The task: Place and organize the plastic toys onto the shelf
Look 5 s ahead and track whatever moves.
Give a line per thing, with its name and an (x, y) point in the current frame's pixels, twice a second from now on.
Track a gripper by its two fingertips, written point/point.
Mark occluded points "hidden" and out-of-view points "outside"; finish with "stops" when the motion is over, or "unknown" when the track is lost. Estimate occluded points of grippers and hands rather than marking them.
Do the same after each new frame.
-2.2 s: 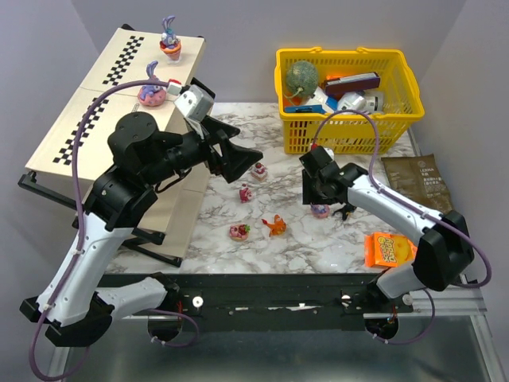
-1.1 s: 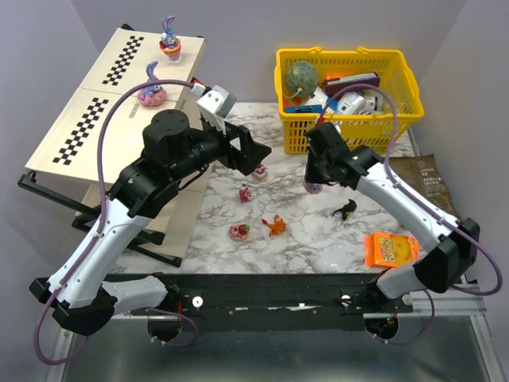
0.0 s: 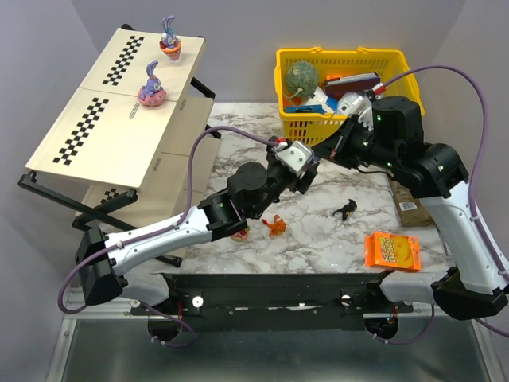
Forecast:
purple bunny lying on pink donut: (312, 160) hidden hidden hidden (239, 138) (197, 134) (194, 124) (182, 123) (167, 125) (155, 128) (147, 131)
robot's left gripper: (295, 144)/(319, 163) (311, 153)/(317, 157) (308, 152)/(316, 159) (289, 147)/(298, 154) (233, 127)/(244, 132) (185, 124)/(197, 127) (185, 110)/(196, 112) (181, 106)/(190, 109) (163, 112)/(171, 114) (145, 116)/(153, 116) (131, 120)/(138, 119)
robot's right gripper: (313, 149)/(313, 149) (313, 149)/(313, 149) (305, 144)/(316, 152) (323, 126)/(339, 137) (335, 123)/(353, 134) (325, 131)/(343, 141) (316, 139)/(334, 148) (314, 141)/(333, 149) (309, 139)/(329, 146) (312, 144)/(334, 148) (320, 144)/(343, 146)

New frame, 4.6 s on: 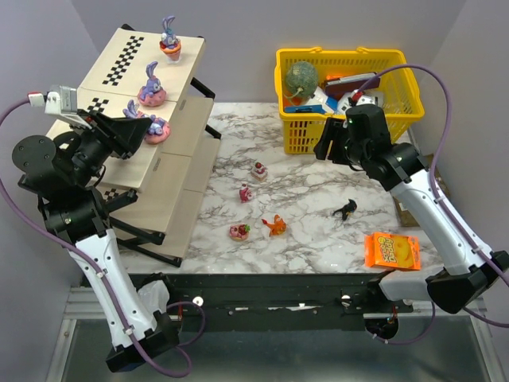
purple bunny lying on pink donut: (152, 128) (146, 131) (139, 135) (137, 136) (137, 136) (137, 136) (137, 136) (137, 136) (135, 137) (127, 140) (122, 142)
robot's left gripper: (141, 116)/(148, 116) (131, 120)/(138, 120) (126, 123)/(133, 122) (113, 129)/(133, 124) (97, 119)/(128, 113) (70, 95)/(109, 88) (84, 89)/(116, 77) (77, 93)/(108, 76) (75, 95)/(107, 78) (67, 98)/(103, 80) (70, 99)/(107, 80)
robot's right gripper: (315, 147)/(337, 150) (322, 144)/(345, 145) (323, 140)/(346, 141) (324, 137)/(347, 138) (319, 136)/(343, 137) (273, 113)/(287, 107) (200, 117)/(204, 113) (159, 121)/(162, 117) (149, 127)/(152, 123) (141, 137)/(143, 133) (144, 131)/(151, 123)

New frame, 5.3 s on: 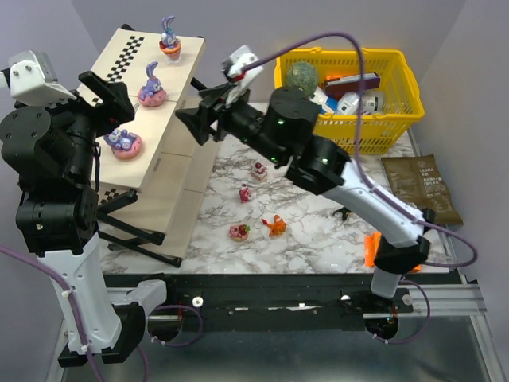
orange dragon toy: (276, 226) (276, 226) (276, 226) (276, 226) (275, 225) (274, 224) (264, 207) (270, 188) (303, 180) (317, 173) (315, 173)
robot's left gripper: (83, 95)/(122, 80) (130, 85)/(167, 86) (160, 86)/(192, 96) (161, 87)/(193, 97) (160, 87)/(193, 97) (160, 86)/(193, 96) (161, 86)/(193, 97) (221, 99)/(249, 121) (281, 150)/(304, 175) (292, 179)/(309, 200) (304, 184)/(313, 197)
robot's right gripper: (173, 112)/(196, 94) (249, 193)/(276, 177) (268, 225)/(294, 216) (272, 227)/(293, 222) (274, 229)/(290, 225) (272, 225)/(283, 223) (262, 208)/(273, 205) (267, 190)/(280, 189) (302, 176)/(314, 178) (314, 176)/(327, 178) (311, 181)/(323, 184)

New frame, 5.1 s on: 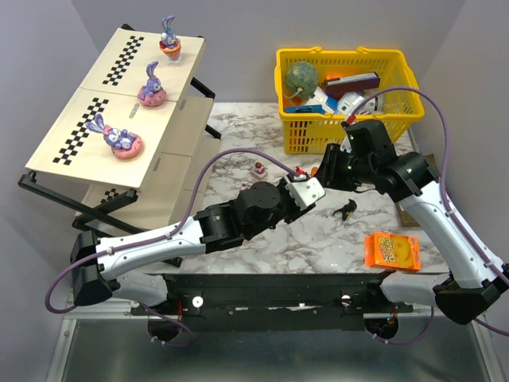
orange dragon toy: (314, 174) (310, 175) (311, 177) (310, 175) (308, 166) (298, 154) (296, 148) (292, 145) (273, 137) (234, 127) (212, 125)
robot's left gripper: (303, 185)/(313, 199) (302, 186)/(310, 198) (303, 189)/(307, 194) (303, 188)/(303, 188) (298, 172)/(298, 172) (289, 160)/(289, 160) (288, 155)/(288, 155) (270, 147)/(295, 156) (247, 127)/(283, 146) (212, 97)/(252, 117) (169, 96)/(214, 106)
robot's right gripper: (311, 181)/(322, 183) (308, 182)/(320, 184) (308, 186)/(320, 187) (303, 182)/(322, 184) (311, 168)/(330, 168) (305, 145)/(323, 139) (291, 144)/(305, 138) (288, 142)/(295, 138) (276, 137)/(284, 133) (230, 128)/(235, 121) (207, 123)/(205, 114)

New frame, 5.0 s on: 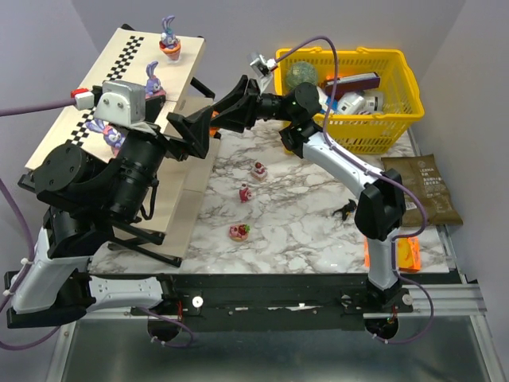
orange dragon toy: (212, 125) (204, 122) hidden (184, 118) hidden hidden hidden hidden hidden hidden (179, 120)
robot's left gripper: (169, 96)/(214, 106) (153, 95)/(202, 100) (152, 93)/(201, 97) (162, 93)/(210, 98) (162, 94)/(211, 99) (168, 95)/(216, 102) (168, 96)/(216, 103) (166, 96)/(214, 103) (165, 97)/(213, 103) (160, 98)/(208, 104) (153, 102)/(201, 107)
robot's right gripper: (207, 123)/(205, 114) (188, 123)/(188, 114) (182, 124)/(187, 117) (174, 126)/(179, 119) (172, 124)/(177, 116) (172, 124)/(177, 115) (171, 127)/(178, 115) (170, 127)/(180, 113) (170, 128)/(182, 112) (174, 132)/(186, 117) (193, 134)/(206, 117)

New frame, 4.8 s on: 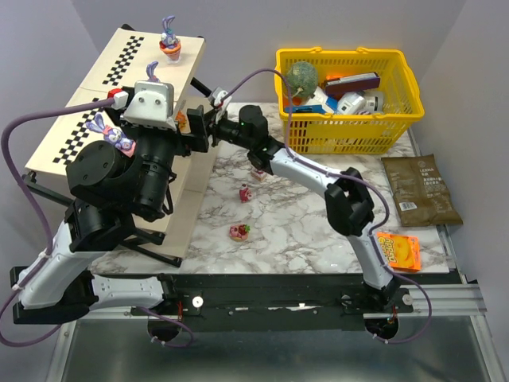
robot's left gripper: (153, 100)/(202, 105) (156, 103)/(203, 112) (147, 97)/(194, 109) (173, 94)/(219, 110) (179, 96)/(225, 113) (179, 96)/(224, 113) (177, 96)/(223, 112) (175, 94)/(222, 110) (189, 95)/(234, 112) stops
robot's right gripper: (182, 137)/(194, 121) (234, 137)/(252, 122) (304, 174)/(326, 173) (328, 199)/(349, 205) (336, 205)/(355, 215) (332, 209)/(349, 219) (322, 198)/(338, 206) (328, 194)/(344, 202) (335, 197)/(355, 205) (340, 194)/(359, 203) (339, 198)/(353, 206)

